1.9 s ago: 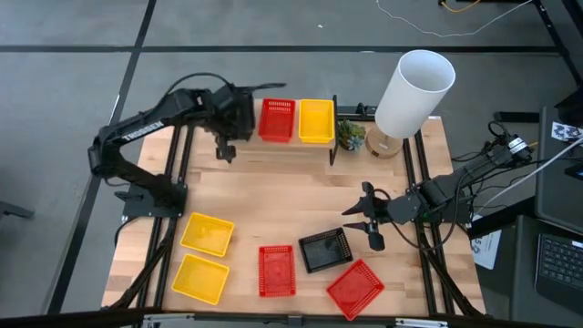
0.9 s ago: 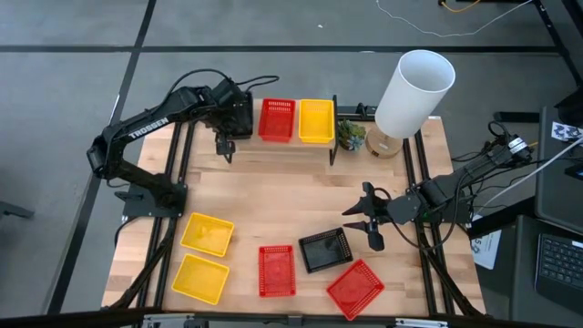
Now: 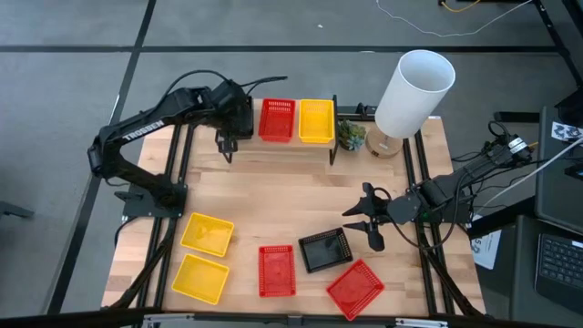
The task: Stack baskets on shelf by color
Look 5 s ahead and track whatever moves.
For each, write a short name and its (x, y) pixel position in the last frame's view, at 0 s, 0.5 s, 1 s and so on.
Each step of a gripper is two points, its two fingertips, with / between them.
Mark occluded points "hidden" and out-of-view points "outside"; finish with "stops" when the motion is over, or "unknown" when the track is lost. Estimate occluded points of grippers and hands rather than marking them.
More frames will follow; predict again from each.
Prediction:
yellow plastic basket: (207, 234) (207, 234) (207, 234) (207, 234) (236, 229) (306, 211) (332, 201) stops
yellow plastic basket: (200, 279) (200, 279) (200, 279) (200, 279) (200, 279) (200, 279) (200, 279) (235, 241) (260, 215) (264, 212) (268, 210)
robot's left gripper: (240, 121)/(241, 127) (234, 125)/(235, 131) (248, 132)/(250, 138) (232, 211)/(233, 216) (218, 240)/(220, 244) (269, 224)/(269, 229) (207, 284)/(208, 287) (247, 240)/(249, 243) (259, 223)/(260, 226) (236, 240)/(235, 244) (235, 203)/(236, 207)
robot's right gripper: (344, 226)/(343, 216) (344, 228)/(343, 218) (344, 228)/(343, 218) (345, 228)/(344, 218) (345, 227)/(345, 218) (344, 229)/(344, 219) (345, 229)/(344, 219) (346, 229)/(345, 219) (346, 231)/(346, 222) (336, 227)/(336, 218) (331, 240)/(331, 230)

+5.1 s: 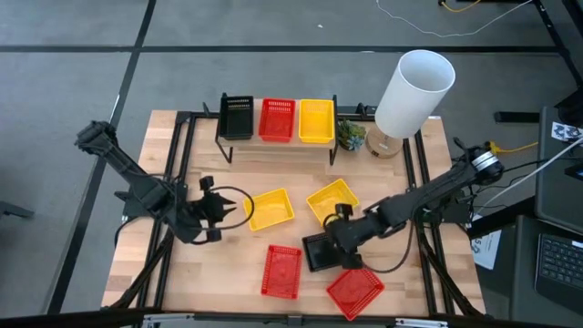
black plastic basket: (329, 250) (329, 250) (329, 250) (328, 247) (325, 240) (303, 229) (271, 172) (246, 123) (240, 130) (235, 147) (234, 196)
yellow plastic basket: (269, 210) (269, 210) (269, 210) (269, 210) (269, 210) (269, 210) (269, 210) (269, 210) (269, 210) (271, 209) (280, 206)
robot's left gripper: (237, 203)/(238, 207) (240, 207)/(241, 210) (242, 208)/(243, 211) (243, 207)/(243, 211) (243, 207)/(243, 211) (242, 208)/(243, 211) (234, 229)/(233, 233) (233, 226)/(233, 230) (233, 224)/(233, 228) (233, 221)/(233, 225) (231, 217)/(231, 222)
robot's right gripper: (331, 248)/(330, 238) (354, 241)/(350, 233) (356, 238)/(348, 233) (351, 240)/(343, 237) (346, 246)/(346, 245) (325, 252)/(324, 252) (282, 205)/(282, 205) (239, 125)/(239, 125) (241, 124)/(241, 124) (249, 179)/(249, 179) (239, 231)/(239, 231)

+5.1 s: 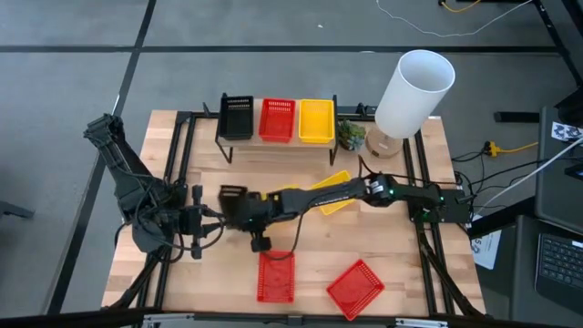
black plastic basket: (234, 206) (234, 207) (234, 207) (234, 208) (235, 208) (235, 208) (235, 198) (235, 173) (235, 146) (237, 113) (236, 113)
yellow plastic basket: (282, 205) (287, 202) (292, 199) stops
robot's left gripper: (231, 218)/(231, 222) (231, 218)/(231, 222) (236, 223)/(237, 227) (245, 223)/(245, 226) (246, 218)/(248, 225) (248, 221)/(251, 227) (244, 228)/(247, 234) (251, 240)/(251, 240) (236, 161)/(236, 161) (234, 134)/(234, 134) (231, 136)/(231, 136)
robot's right gripper: (245, 226)/(245, 226) (243, 227)/(243, 221) (279, 233)/(278, 225) (332, 213)/(332, 205) (361, 217)/(363, 210) (343, 226)/(344, 220) stops

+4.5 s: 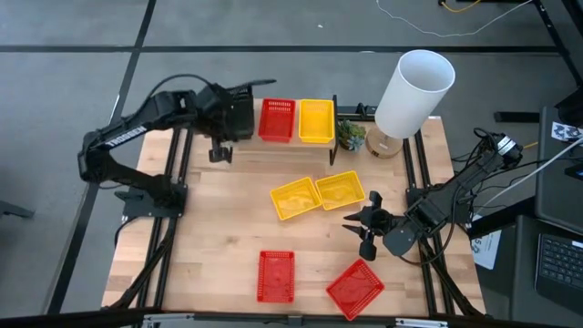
robot's left gripper: (234, 134)/(234, 134) (231, 136)/(231, 136) (231, 131)/(231, 131) (231, 132)/(231, 132) (231, 124)/(232, 128) (232, 120)/(232, 124) (234, 120)/(235, 124) (229, 123)/(230, 127) (232, 129)/(233, 133) (247, 168)/(248, 173) (244, 205)/(244, 209)

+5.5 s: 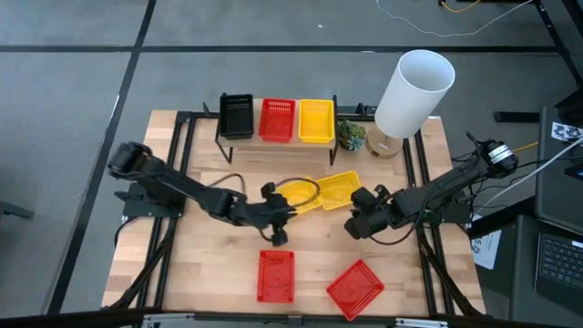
yellow plastic basket: (340, 190) (340, 190) (340, 190) (340, 190) (340, 191) (340, 193) (335, 194) (325, 194) (321, 193) (316, 195) (309, 198)
yellow plastic basket: (295, 198) (297, 198) (285, 206) (274, 213) stops
robot's left gripper: (296, 210)/(297, 213) (291, 201)/(292, 203) (269, 203)/(270, 206) (265, 188)/(266, 190) (263, 193)/(264, 196) stops
robot's right gripper: (351, 210)/(355, 206) (354, 210)/(358, 206) (354, 210)/(358, 206) (351, 196)/(355, 192) (338, 206)/(342, 201) (338, 191)/(342, 186) (361, 195)/(366, 192) (340, 222)/(344, 217) (350, 189)/(354, 185) (336, 191)/(340, 187) (322, 216)/(323, 210)

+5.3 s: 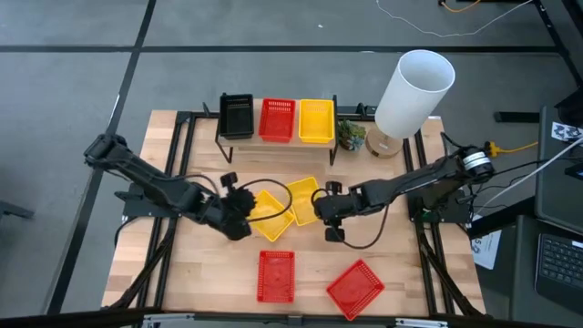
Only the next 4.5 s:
yellow plastic basket: (305, 200) (309, 199) (317, 197) (319, 158) (320, 120) (320, 108) (320, 113) (318, 119) stops
robot's left gripper: (257, 197)/(258, 200) (241, 194)/(242, 197) (231, 192)/(231, 195) stops
robot's right gripper: (319, 218)/(319, 212) (318, 220)/(318, 214) (318, 219)/(318, 219) (312, 179)/(312, 179) (322, 131)/(322, 131) (322, 132)/(322, 132) (323, 136)/(323, 135) (320, 138)/(321, 130) (311, 179)/(309, 170) (285, 219)/(282, 210)

